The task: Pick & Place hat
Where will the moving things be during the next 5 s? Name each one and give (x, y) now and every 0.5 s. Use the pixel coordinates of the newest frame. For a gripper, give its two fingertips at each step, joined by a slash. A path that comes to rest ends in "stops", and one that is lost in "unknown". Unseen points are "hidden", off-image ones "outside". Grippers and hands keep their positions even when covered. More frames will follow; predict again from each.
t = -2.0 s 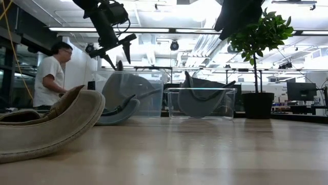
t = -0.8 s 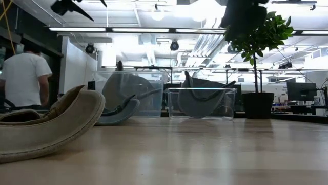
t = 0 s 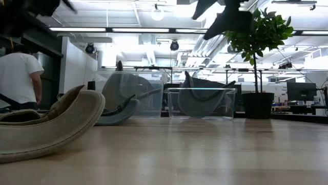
tan baseball cap: (41, 125) (41, 125) (41, 125) (41, 125) (41, 125) (41, 125) (48, 124) (56, 123) stops
robot's left gripper: (57, 34)/(73, 11) outside/(8, 22) outside outside outside outside outside outside outside outside outside
robot's right gripper: (195, 20)/(205, 39) (137, 27)/(153, 56) (126, 34)/(143, 63) (132, 48)/(148, 73) (139, 55)/(156, 79) (139, 55)/(155, 78) (144, 52)/(159, 78) (153, 57)/(166, 82) (155, 59)/(166, 83) (157, 62)/(169, 85) (158, 66)/(170, 87)

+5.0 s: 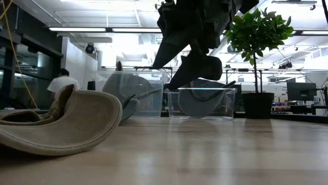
tan baseball cap: (57, 123) (57, 123) (57, 123) (57, 123) (57, 123) (55, 122) (55, 123) (54, 114) (38, 81) (60, 55) (92, 37)
robot's right gripper: (158, 66)/(170, 87) (160, 68)/(172, 88) (161, 69)/(173, 89) (161, 69)/(173, 89) (163, 68)/(174, 89) (163, 68)/(174, 89) (166, 65)/(176, 88) (155, 54)/(167, 82) (135, 44)/(143, 69) (145, 18)/(148, 44) (157, 21)/(161, 44)

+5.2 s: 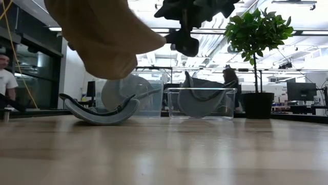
tan baseball cap: (102, 31) (94, 48) (121, 24) (118, 18) (119, 20) (125, 20) (123, 20) (126, 16) (133, 15) (148, 33) (164, 51)
robot's left gripper: outside (93, 0)/(93, 0) outside outside outside outside outside outside outside outside outside
robot's right gripper: (156, 16)/(159, 40) (159, 18)/(161, 40) (159, 33)/(155, 44) (162, 17)/(154, 32) (158, 23)/(152, 35) (150, 23)/(143, 37) (150, 23)/(142, 38) (147, 20)/(142, 29) (147, 15)/(147, 15) (156, 31)/(156, 31) (162, 39)/(162, 39)

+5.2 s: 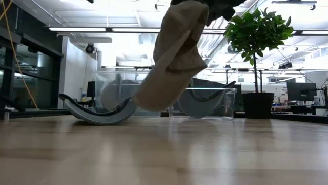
tan baseball cap: (171, 59) (164, 53) (156, 47) (148, 44) (141, 41) (141, 40) (138, 39) (144, 38) (155, 41) (154, 46) (154, 45)
robot's left gripper: (95, 1)/outside (80, 11)/outside (74, 25)/(83, 9) (69, 30)/(73, 10) (67, 31)/(72, 12) (77, 11)/outside outside outside (143, 9)/outside (146, 21)/(163, 10) (146, 22)/(164, 13)
robot's right gripper: (165, 29)/(165, 29) (158, 8)/(158, 8) (153, 26)/(153, 26) (142, 18)/(142, 18) (142, 22)/(142, 22) (139, 19)/(139, 19) (137, 17)/(137, 17) (142, 12)/(142, 12) (151, 22)/(151, 22) (152, 27)/(152, 27) (149, 24)/(149, 24)

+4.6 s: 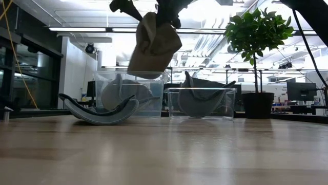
tan baseball cap: (154, 47) (154, 44) (155, 44) (154, 44) (148, 45) (148, 47) (137, 45) (141, 41) (142, 50) (140, 63) (135, 79)
robot's left gripper: (145, 21)/(163, 10) (147, 23)/(163, 14) (150, 21)/(155, 18) (151, 20)/(151, 20) (138, 24)/(138, 24) (138, 24)/(138, 24) (136, 18)/(136, 18) (139, 8)/(139, 8) (136, 27)/(136, 27) (141, 30)/(141, 30) (133, 50)/(133, 50)
robot's right gripper: (152, 27)/(152, 27) (149, 24)/(149, 24) (149, 24)/(149, 24) (149, 24)/(149, 24) (149, 23)/(149, 23) (148, 23)/(149, 23) (155, 6)/(157, 13) outside (201, 1)/(200, 7) (204, 4)/(203, 10) (204, 4)/(203, 10)

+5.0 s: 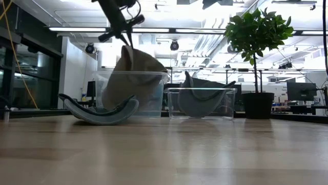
tan baseball cap: (135, 79) (133, 85) stops
robot's left gripper: (133, 50)/(133, 50) (122, 63)/(122, 63) (118, 66)/(118, 66) (116, 66)/(122, 65) (113, 52)/(123, 50) (111, 39)/(121, 36) (109, 28)/(120, 24) (85, 26)/(100, 23) (75, 56)/(90, 51) (71, 61)/(84, 54) (70, 80)/(85, 74)
robot's right gripper: (204, 4)/(203, 10) (204, 6)/(203, 11) (201, 4)/(201, 10) (201, 4)/(201, 10) (201, 3)/(201, 10) (201, 3)/(201, 9) (199, 13)/(198, 19) (194, 8)/(192, 15) (194, 7)/(191, 14) (194, 7)/(192, 15) (195, 24)/(194, 32)

